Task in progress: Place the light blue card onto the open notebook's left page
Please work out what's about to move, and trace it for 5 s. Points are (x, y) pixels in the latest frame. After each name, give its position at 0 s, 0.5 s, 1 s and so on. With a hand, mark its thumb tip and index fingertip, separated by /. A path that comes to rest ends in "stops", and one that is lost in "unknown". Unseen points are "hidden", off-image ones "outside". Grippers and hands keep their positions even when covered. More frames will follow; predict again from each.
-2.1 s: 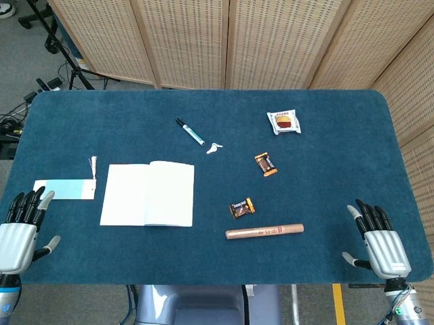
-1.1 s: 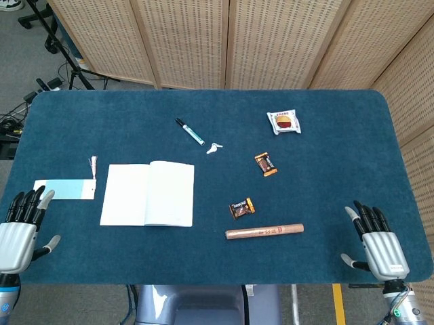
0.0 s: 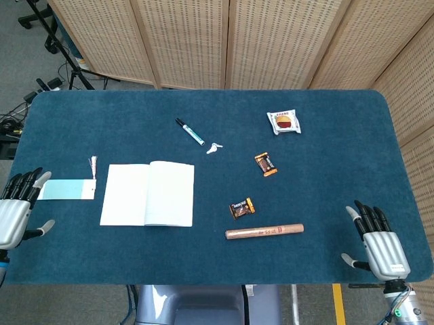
left robot hand: (53, 221)/(50, 173) (42, 210)/(48, 178) (44, 204)/(49, 176) (50, 201)/(54, 176) (55, 201)/(60, 176) (55, 201)/(60, 176) (57, 202)/(63, 176) stops

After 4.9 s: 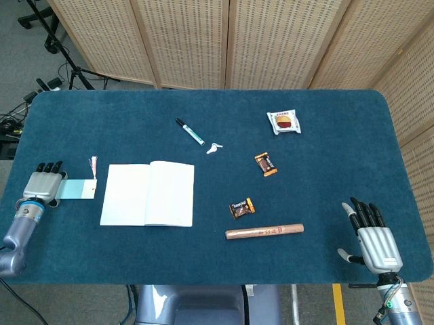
light blue card with tassel: (64, 189) (66, 183) (72, 183) (88, 180) (111, 177) (113, 179) (124, 188) (125, 192) (121, 192) stops
left robot hand: (58, 200)/(66, 177) (58, 194)/(65, 172) (63, 193)/(71, 171) (78, 189)/(89, 168) (102, 185)/(118, 168) (106, 186)/(122, 171) (117, 193)/(133, 181) (120, 196)/(135, 187) (117, 197)/(132, 187) stops
right robot hand: (338, 250)/(342, 204) (339, 250)/(343, 204) (340, 251)/(345, 204) (342, 249)/(348, 203) (345, 246)/(354, 200) stops

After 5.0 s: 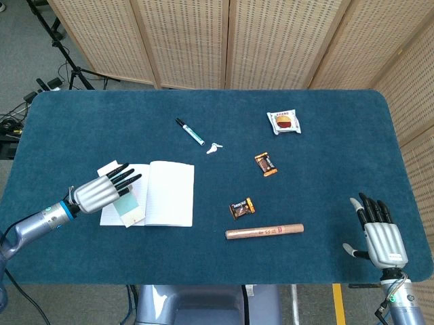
left robot hand: (117, 198)/(132, 188) (112, 196)/(131, 178) (108, 196)/(129, 170) (102, 211)/(121, 175) (79, 221)/(100, 186) (87, 218)/(106, 185) (93, 217)/(110, 186) (96, 216)/(113, 186) (96, 216)/(113, 186) (98, 214)/(114, 183) (103, 211)/(119, 180)

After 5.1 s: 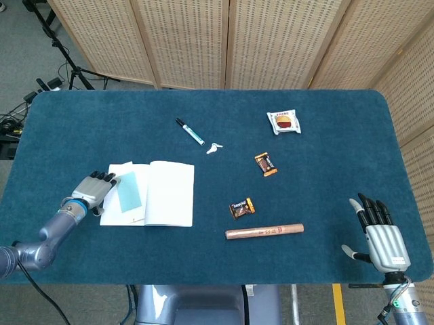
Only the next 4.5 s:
light blue card with tassel: (129, 192) (131, 191) (133, 190) (136, 190) (138, 192) stops
left robot hand: (104, 210)/(120, 179) (108, 207)/(125, 177) (113, 206)/(130, 176) (118, 205)/(134, 175) (121, 207)/(138, 177) (122, 211)/(140, 180) (122, 207)/(139, 177) (111, 197)/(123, 161) (73, 211)/(71, 169) (52, 232)/(42, 190)

